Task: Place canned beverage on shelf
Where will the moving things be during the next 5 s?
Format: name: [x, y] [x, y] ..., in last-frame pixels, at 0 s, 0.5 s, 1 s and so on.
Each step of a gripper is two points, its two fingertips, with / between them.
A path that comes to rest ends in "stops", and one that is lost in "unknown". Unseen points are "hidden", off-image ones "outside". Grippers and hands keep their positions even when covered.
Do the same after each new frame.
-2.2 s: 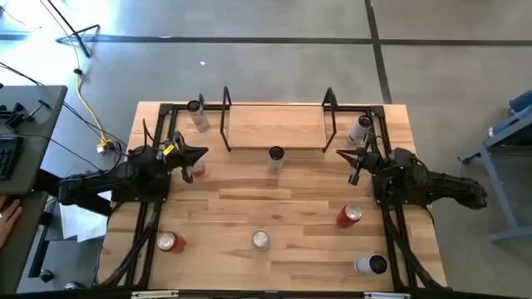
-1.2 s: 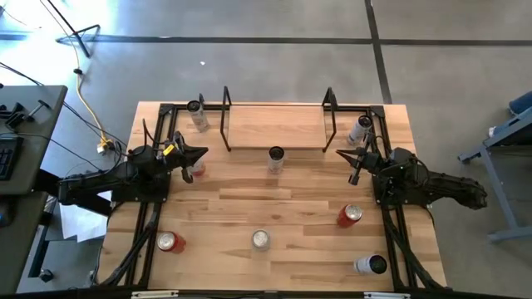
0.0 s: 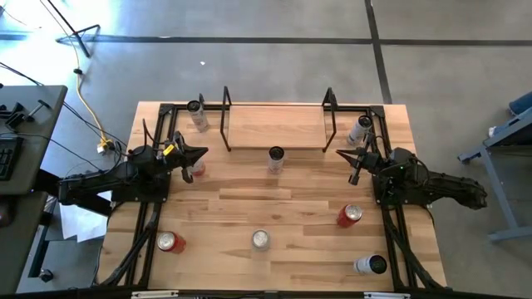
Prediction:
robot's right gripper: [336, 151]/[336, 151] [337, 147]/[337, 147] [336, 152]/[336, 152] [342, 152]/[342, 152] [326, 160]/[326, 160] [307, 168]/[308, 166] [282, 159]/[284, 142] [276, 163]/[272, 146] stops

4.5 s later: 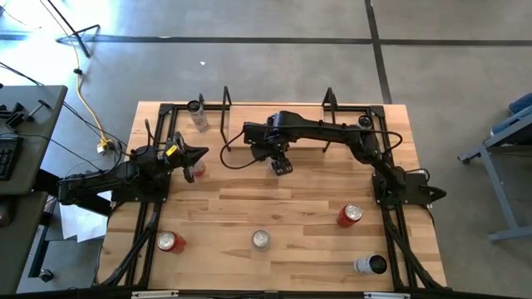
slim white can with black top: [275, 159] hidden hidden hidden [306, 102] stops
robot's right gripper: [277, 164]/[272, 148] [279, 164]/[274, 147] [281, 164]/[278, 152] [284, 147]/[286, 134] [307, 104]/[312, 93] [307, 105]/[312, 95] [308, 104]/[316, 92] [309, 104]/[317, 91] [310, 99]/[320, 85] [308, 96]/[308, 96] [290, 116]/[290, 116]

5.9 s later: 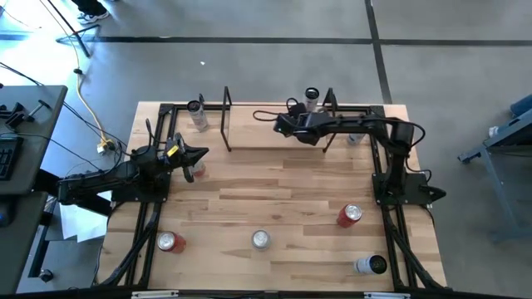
robot's left gripper: [209, 149]/[209, 149] [209, 149]/[209, 149] [209, 149]/[209, 149] [210, 153]/[210, 153] [211, 156]/[211, 156] [204, 165]/[204, 165] [186, 162]/[194, 168] [183, 152]/[196, 162] [184, 155]/[197, 163] [181, 152]/[195, 160] [181, 151]/[195, 159]
robot's right gripper: [305, 115]/[305, 115] [294, 116]/[294, 116] [303, 111]/[303, 111] [299, 122]/[299, 122] [281, 151]/[281, 151] [291, 151]/[291, 151] [292, 157]/[292, 157] [291, 163]/[291, 163] stops

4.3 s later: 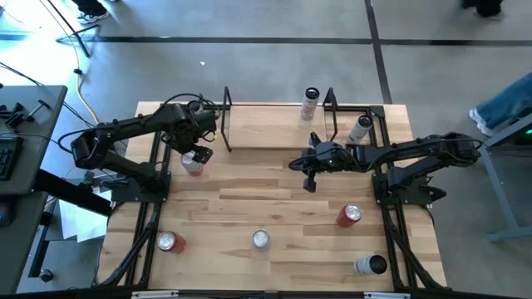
silver and red can: [193, 164] [193, 164] [192, 164] [191, 164] [194, 165] [213, 165] [232, 165] [251, 164] [255, 159] stops
robot's left gripper: [183, 152]/[196, 159] [183, 150]/[197, 159] [182, 151]/[195, 159] [181, 156]/[194, 163] [188, 153]/[199, 160] [197, 159]/[207, 167] [219, 152]/[228, 162] [247, 150]/[251, 162] [253, 147]/[256, 159] stops

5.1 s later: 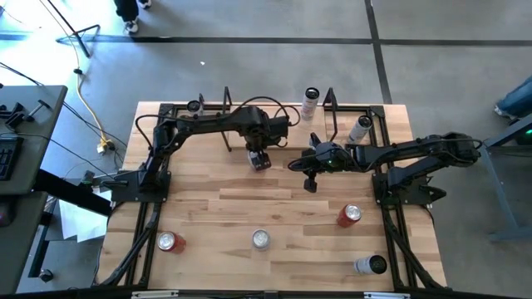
robot's left gripper: [254, 147]/[259, 161] [254, 146]/[260, 162] [259, 134]/[265, 152] [270, 134]/[276, 152] [270, 140]/[275, 159] [248, 152]/[254, 170] [239, 162]/[244, 179] [238, 153]/[244, 167] [237, 148]/[244, 159] [241, 149]/[247, 159] [242, 146]/[248, 156]
robot's right gripper: [292, 167]/[292, 167] [291, 168]/[291, 168] [291, 168]/[291, 168] [291, 170]/[291, 170] [292, 172]/[292, 172] [289, 164]/[289, 164] [277, 159]/[279, 153] [275, 156]/[279, 141] [268, 154]/[270, 139] [262, 160]/[262, 145] [259, 164]/[258, 149]

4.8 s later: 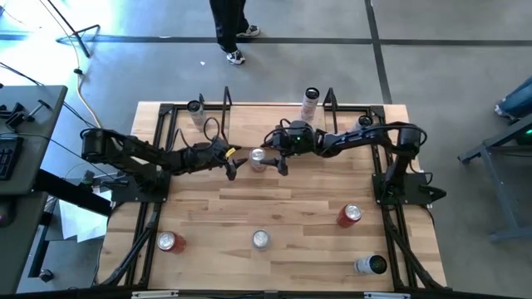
silver and red can: [258, 159] [258, 160] [261, 162] [261, 165] [261, 162] [270, 128] [283, 108] stops
robot's left gripper: [241, 147]/[247, 158] [242, 145]/[248, 156] [247, 143]/[253, 154] [247, 141]/[253, 153] [244, 137]/[250, 149] [244, 138]/[249, 150] [244, 141]/[249, 153] stops
robot's right gripper: [260, 162]/[260, 148] [257, 164]/[257, 150] [257, 166]/[256, 153] [257, 167]/[256, 154] [259, 162]/[257, 149] [266, 129]/[265, 115] [278, 109]/[277, 96] stops

